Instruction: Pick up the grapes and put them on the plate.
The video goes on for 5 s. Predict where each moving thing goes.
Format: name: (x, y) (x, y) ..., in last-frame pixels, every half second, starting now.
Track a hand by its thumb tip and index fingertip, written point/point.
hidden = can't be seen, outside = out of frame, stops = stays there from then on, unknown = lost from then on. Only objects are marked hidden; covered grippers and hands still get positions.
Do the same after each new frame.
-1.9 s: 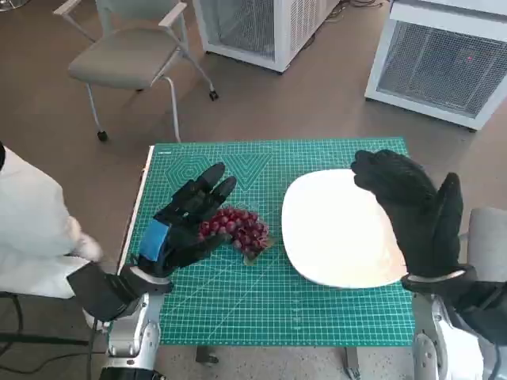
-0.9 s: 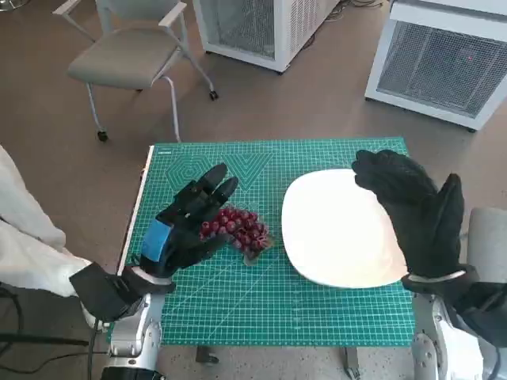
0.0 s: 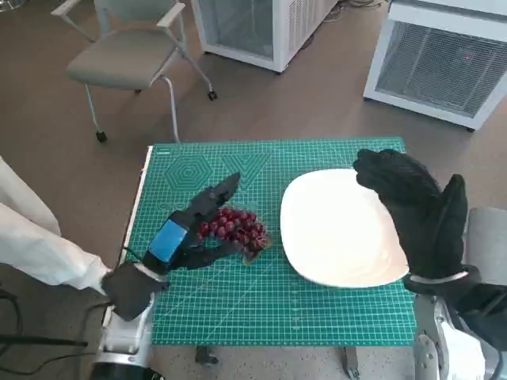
bunch of red grapes: (236, 232) (236, 232) (236, 232) (236, 232) (236, 232) (236, 232) (235, 232) (233, 232) (229, 232) (228, 228) (234, 211)
left black-gloved robot hand: (240, 246)/(238, 174) (230, 262)/(241, 184) (237, 264)/(256, 188) (240, 260)/(262, 191) (241, 255)/(260, 197) (239, 253)/(258, 201) (238, 251)/(259, 202) (238, 248)/(260, 205) (237, 245)/(260, 208) (237, 240)/(260, 206) (239, 224)/(263, 189)
right black-gloved robot hand: (457, 176)/(360, 152) (460, 176)/(362, 151) (457, 181)/(362, 158) (459, 183)/(363, 160) (459, 180)/(363, 158) (460, 183)/(364, 160) (461, 184)/(365, 161) (462, 184)/(365, 161) (461, 184)/(365, 161) (462, 183)/(366, 161) (468, 182)/(370, 158)

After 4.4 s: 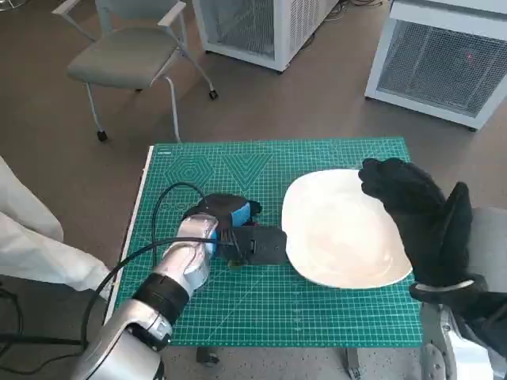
bunch of red grapes: (227, 231) (233, 215) (239, 198) (248, 183) (274, 177) (325, 173) (331, 188) (338, 203) (341, 217) (338, 231) (334, 245)
left black-gloved robot hand: (236, 243)/(259, 209) (239, 227)/(263, 192) (241, 211)/(266, 175) (249, 199)/(275, 158) (275, 194)/(301, 161) (329, 187)/(356, 157) (340, 194)/(368, 160) (350, 200)/(379, 163) (346, 200)/(371, 156) (320, 191)/(334, 135) (295, 181)/(297, 114)
right black-gloved robot hand: (461, 184)/(365, 161) (467, 182)/(369, 159) (473, 181)/(372, 156) (477, 180)/(375, 155) (486, 185)/(380, 156) (497, 191)/(387, 158) (501, 196)/(393, 160) (505, 201)/(399, 161) (505, 203)/(401, 162) (505, 201)/(398, 163) (504, 199)/(395, 163)

